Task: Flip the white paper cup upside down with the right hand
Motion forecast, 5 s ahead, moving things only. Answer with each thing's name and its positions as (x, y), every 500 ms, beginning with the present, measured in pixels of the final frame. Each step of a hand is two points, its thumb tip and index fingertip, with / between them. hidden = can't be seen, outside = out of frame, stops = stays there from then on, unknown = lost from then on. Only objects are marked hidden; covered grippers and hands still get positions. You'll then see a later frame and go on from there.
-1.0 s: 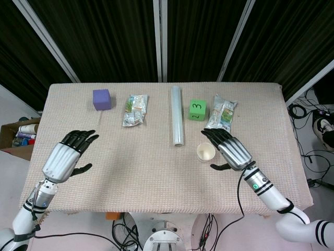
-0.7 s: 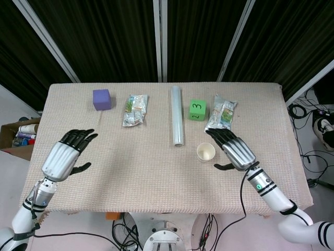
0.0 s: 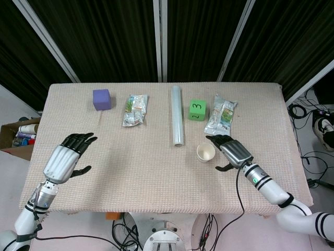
white paper cup: (206, 152) (206, 152) (210, 151) (201, 150) (197, 150) (198, 149) (203, 147) (210, 143) (206, 148) stops
left robot hand: (91, 167)/(97, 138) (89, 167)/(95, 139) (86, 169)/(90, 140) (84, 170)/(88, 140) (84, 170)/(87, 140) (82, 170)/(84, 139) (81, 171)/(83, 140) (80, 171)/(82, 141) (79, 172)/(79, 141) (66, 170)/(67, 140) (43, 178)/(38, 147)
right robot hand: (216, 167)/(206, 136) (208, 159)/(200, 142) (215, 157)/(205, 143) (211, 162)/(198, 141) (210, 159)/(197, 137) (209, 154)/(197, 136) (210, 152)/(199, 138) (220, 143)/(203, 132) (217, 145)/(199, 129) (230, 147)/(219, 129) (283, 174)/(288, 142)

